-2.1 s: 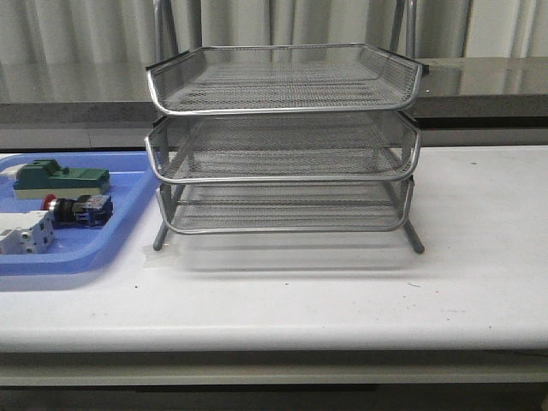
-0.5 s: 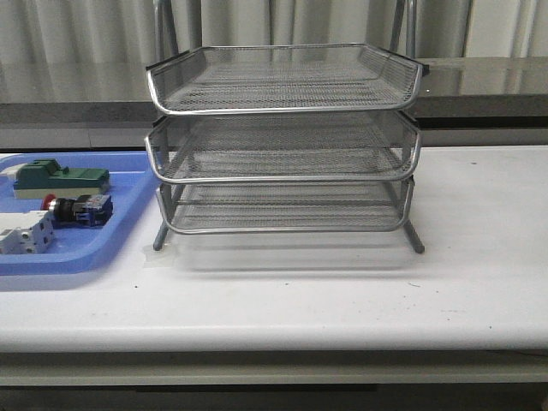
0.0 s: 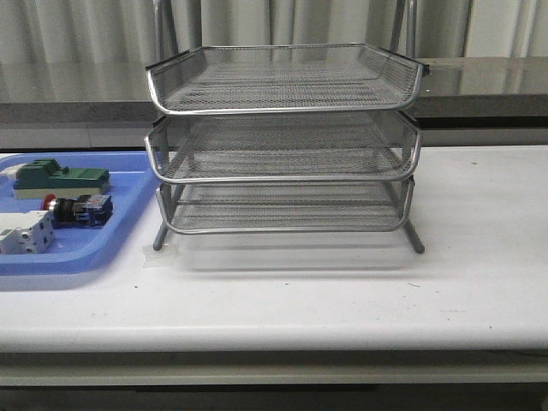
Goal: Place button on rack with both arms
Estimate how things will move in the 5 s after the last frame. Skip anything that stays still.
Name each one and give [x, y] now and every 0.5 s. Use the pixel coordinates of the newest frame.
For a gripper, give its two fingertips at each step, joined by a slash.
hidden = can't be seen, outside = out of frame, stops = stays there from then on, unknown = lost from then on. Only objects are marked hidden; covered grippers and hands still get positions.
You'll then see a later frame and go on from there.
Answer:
silver wire mesh tray: [283, 148] [283, 148] [283, 148] [283, 148] [282, 147] [283, 157] [285, 177] stops
robot's right gripper: outside [489, 116]/[542, 159] [417, 128]/[455, 167] [370, 150]/[400, 188] [374, 168]/[382, 178] [382, 206]/[390, 217] [406, 225]/[417, 239] [417, 171]/[464, 216] [537, 197]/outside outside outside

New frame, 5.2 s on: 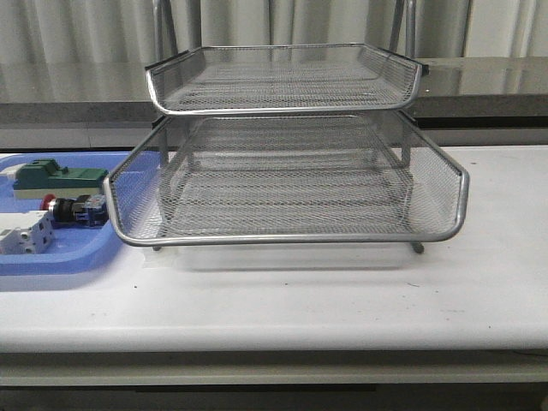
robot's left gripper: outside outside outside outside outside outside outside outside/[7, 72] [73, 131]/[82, 151] [91, 185]/[92, 207] [90, 214]/[90, 237]

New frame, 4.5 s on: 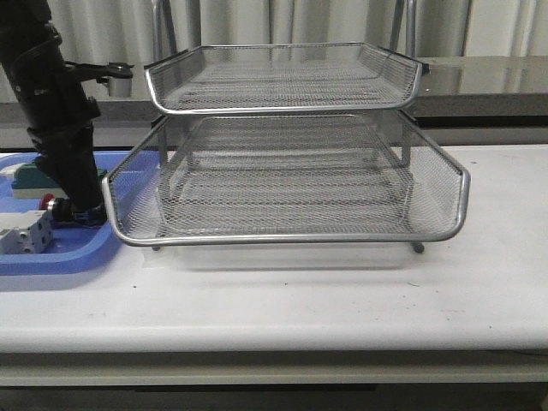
red-capped push button switch: [77, 211] [75, 211] [63, 141] [50, 72] [39, 16] [154, 2] [215, 84] [258, 165] [266, 185] [271, 187] [271, 187]
robot's left gripper: [91, 185]/[92, 207] [90, 214]/[90, 237] [87, 218]/[87, 230] [77, 132]/[80, 144] outside outside [272, 90]/[277, 102] [285, 160]/[293, 174] [286, 154]/[300, 173] outside outside

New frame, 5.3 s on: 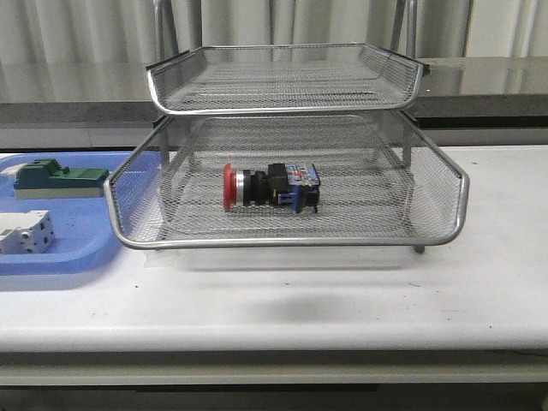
red-capped push button switch: [271, 187] [271, 187] [271, 187] [271, 187] [271, 187] [271, 187] [271, 184] [271, 168] [271, 146] stops
silver wire mesh tray: [286, 182] [286, 182] [286, 182] [286, 182] [286, 182] [286, 182] [286, 179] [284, 166] [283, 150] stops
robot's right gripper: outside outside outside outside outside [493, 197]/[493, 197] [368, 307]/[368, 307] [318, 261]/[318, 261] [312, 218]/[312, 218] [380, 182]/[380, 182] outside

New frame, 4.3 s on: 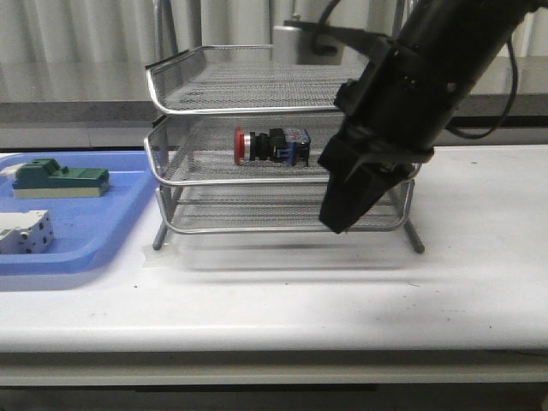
robot's right gripper: [328, 225]/[328, 225] [501, 58]/[501, 58] outside outside outside outside outside stops

